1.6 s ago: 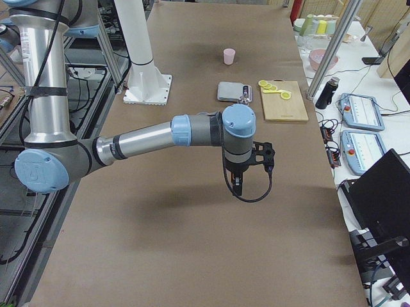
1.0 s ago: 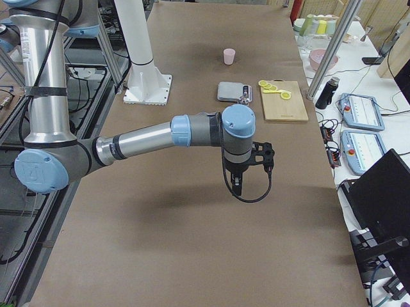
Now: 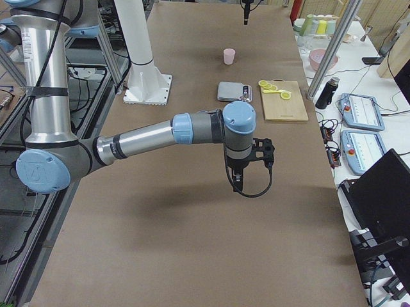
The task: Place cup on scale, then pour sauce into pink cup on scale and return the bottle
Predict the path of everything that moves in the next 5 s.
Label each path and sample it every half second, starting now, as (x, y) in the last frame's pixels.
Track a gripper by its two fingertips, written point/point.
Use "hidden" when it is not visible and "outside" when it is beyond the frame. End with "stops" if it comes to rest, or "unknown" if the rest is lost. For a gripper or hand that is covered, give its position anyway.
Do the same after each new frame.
pink cup: (229, 56) (229, 56) (229, 56) (229, 56) (230, 57) (231, 57) (232, 57) (234, 60) (230, 71) (227, 79) (229, 81)
robot's left gripper: (245, 21)/(244, 26) (241, 32)/(240, 38) (236, 40)/(234, 46) (234, 46)/(231, 52) (234, 50)/(232, 55) (233, 53)/(232, 55) (232, 54)/(232, 55) (235, 56)/(235, 57) (231, 66)/(231, 66) (227, 76)/(227, 76) (228, 79)/(228, 79)
robot's right gripper: (236, 166)/(237, 188) (233, 161)/(234, 184) (227, 159)/(231, 180) (227, 158)/(231, 178) (227, 158)/(232, 179) (227, 158)/(232, 179) (228, 158)/(233, 178) (230, 155)/(235, 175) (230, 153)/(236, 174) (230, 151)/(237, 171) (229, 145)/(236, 164)

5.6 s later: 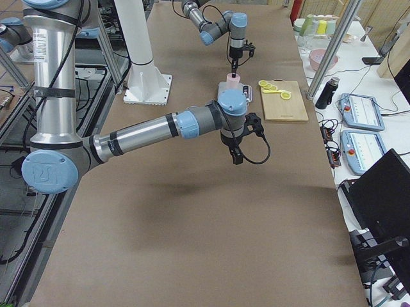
robot's left gripper: (233, 78)/(233, 78) (235, 78)/(235, 79) (236, 75)/(235, 80) (241, 67)/(240, 73) (245, 49)/(244, 55) (247, 35)/(244, 41) (245, 27)/(242, 32) (245, 24)/(243, 30) (243, 22)/(241, 27) (241, 14)/(238, 19) (236, 11)/(233, 16)
robot's right gripper: (227, 143)/(236, 162) (227, 140)/(236, 158) (226, 134)/(236, 151) (223, 128)/(235, 142) (222, 120)/(234, 133) (222, 115)/(233, 126) (224, 110)/(235, 121) (225, 105)/(234, 116) (227, 100)/(235, 111) (230, 101)/(237, 112) (231, 101)/(238, 113)

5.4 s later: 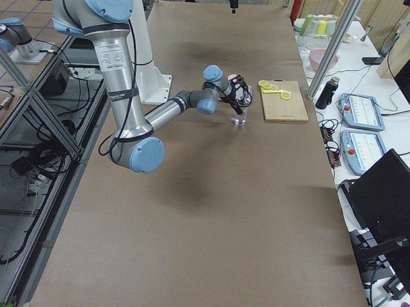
robot's right gripper: (234, 102)/(241, 113) (236, 105)/(243, 116) (235, 104)/(242, 115) (234, 101)/(241, 112) (236, 100)/(242, 111) (237, 102)/(244, 113) (239, 106)/(246, 117) (240, 104)/(247, 115) (241, 103)/(248, 113) (243, 105)/(248, 113) (243, 106)/(248, 114)

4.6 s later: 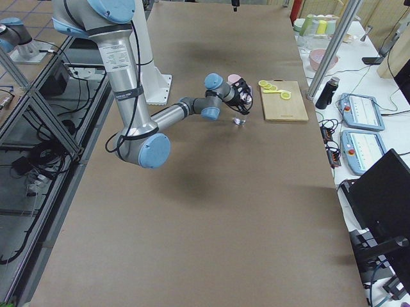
clear glass sauce bottle: (242, 110) (242, 110) (243, 107) (244, 104) (241, 99) (237, 96) (232, 94) (230, 91) (233, 89) (235, 87) (237, 89)
robot's left gripper: (237, 8)/(234, 13) (237, 9)/(234, 13) (237, 8)/(234, 13) (237, 8)/(234, 13) (237, 8)/(234, 13) (237, 8)/(234, 12) (237, 2)/(235, 7) outside/(232, 3) outside/(230, 2) stops
robot's right gripper: (243, 105)/(248, 113) (243, 106)/(248, 114) (245, 107)/(250, 114) (245, 99)/(250, 106) (242, 94)/(247, 99) (236, 93)/(241, 95) (231, 92)/(236, 93) (230, 89)/(236, 89) (232, 86)/(238, 84) (235, 86)/(242, 84) (236, 89)/(243, 85)

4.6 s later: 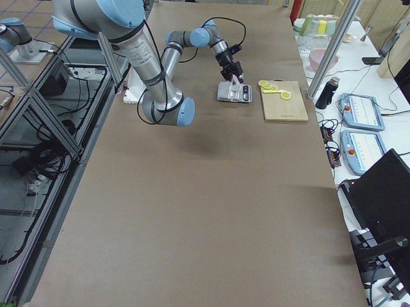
clear glass sauce bottle: (235, 87) (237, 90) (238, 88) (238, 86) (239, 84) (242, 84) (245, 84) (246, 84) (247, 83) (250, 84) (254, 86)
robot's right gripper: (235, 87)/(242, 84) (236, 90)/(243, 85) (235, 91)/(242, 86) (235, 90)/(242, 85) (237, 88)/(244, 82) (241, 86)/(248, 78) (243, 87)/(250, 79) (244, 87)/(251, 78) (245, 86)/(252, 77) (246, 85)/(252, 76) (250, 84)/(256, 76)

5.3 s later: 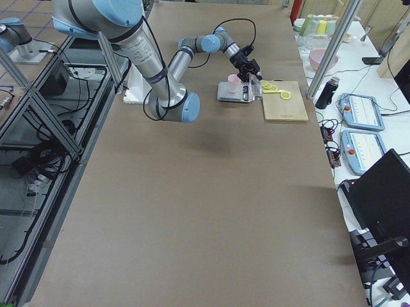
clear glass sauce bottle: (256, 88) (254, 91) (253, 93) (252, 98) (250, 110) (248, 122) (245, 129) (244, 134) (245, 138) stops
robot's right gripper: (254, 86)/(260, 80) (257, 91)/(264, 89) (251, 88)/(258, 90) (252, 92)/(258, 97) (250, 103)/(255, 110) (249, 117)/(254, 124) (247, 123)/(252, 131) (246, 129)/(251, 138) stops

